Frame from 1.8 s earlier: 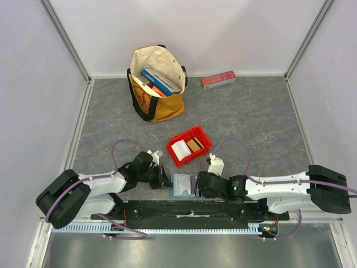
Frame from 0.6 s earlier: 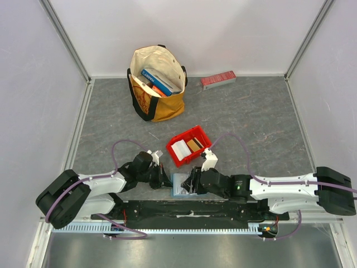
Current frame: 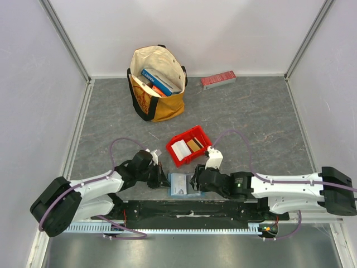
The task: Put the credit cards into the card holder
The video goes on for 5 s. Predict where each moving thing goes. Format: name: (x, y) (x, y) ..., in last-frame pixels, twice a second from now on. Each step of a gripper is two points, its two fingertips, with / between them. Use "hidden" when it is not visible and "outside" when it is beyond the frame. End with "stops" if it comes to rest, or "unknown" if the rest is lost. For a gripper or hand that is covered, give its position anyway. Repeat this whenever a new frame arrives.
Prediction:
robot's right gripper: (191, 181)/(200, 180) (189, 182)/(200, 180) (203, 178)/(212, 174) (199, 186)/(205, 180) (195, 191)/(201, 183) (198, 183)/(198, 183) (208, 183)/(212, 182) (194, 179)/(201, 178) (181, 187)/(188, 185) (180, 189)/(186, 187) (181, 184)/(188, 183)

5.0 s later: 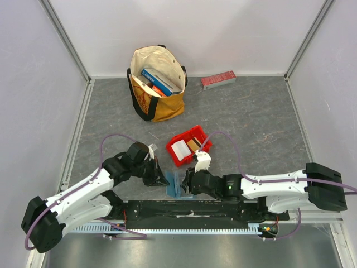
robot's left gripper: (169, 184)/(169, 184) (169, 185)/(169, 185) (168, 185)/(168, 185) (168, 184)/(168, 184) (168, 182)/(168, 182) (169, 177)/(169, 177) (186, 184)/(188, 184) (190, 187)/(195, 187) (184, 183)/(184, 183) (179, 180)/(179, 180) (184, 183)/(184, 183)
robot's right gripper: (181, 184)/(189, 183) (182, 187)/(189, 184) (183, 185)/(191, 182) (188, 188)/(196, 186) (194, 187)/(194, 186) (200, 188)/(200, 188) (199, 187)/(199, 187) (202, 184)/(202, 184) (207, 183)/(207, 183) stops

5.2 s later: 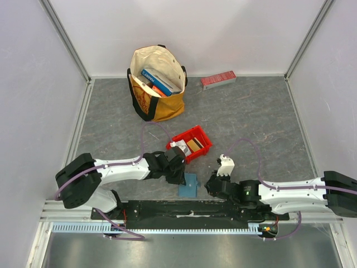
robot's right gripper: (206, 184)/(207, 184) (201, 179)/(202, 179) (200, 179)/(200, 179) (203, 184)/(203, 184) (198, 183)/(198, 183) (192, 181)/(192, 181) (190, 179)/(191, 179) (197, 180)/(198, 180) (201, 179)/(201, 179) (200, 180)/(201, 180) (197, 184)/(197, 184)

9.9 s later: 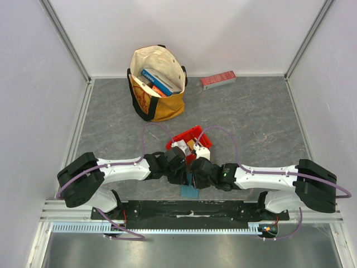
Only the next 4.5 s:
robot's left gripper: (188, 184)/(188, 184) (188, 184)/(188, 184) (188, 184)/(188, 184) (188, 184)/(188, 184) (188, 184)/(188, 184) (187, 184)/(187, 184) (186, 183)/(186, 183) (183, 185)/(185, 185) (184, 188)/(187, 189) (176, 177)/(183, 177)
robot's right gripper: (192, 183)/(195, 182) (192, 184)/(194, 184) (192, 185)/(192, 185) (192, 185)/(192, 185) (193, 185)/(193, 185) (193, 185)/(193, 185) (193, 183)/(200, 181) (204, 187)/(212, 186) (194, 187)/(203, 186) (198, 172)/(214, 171)

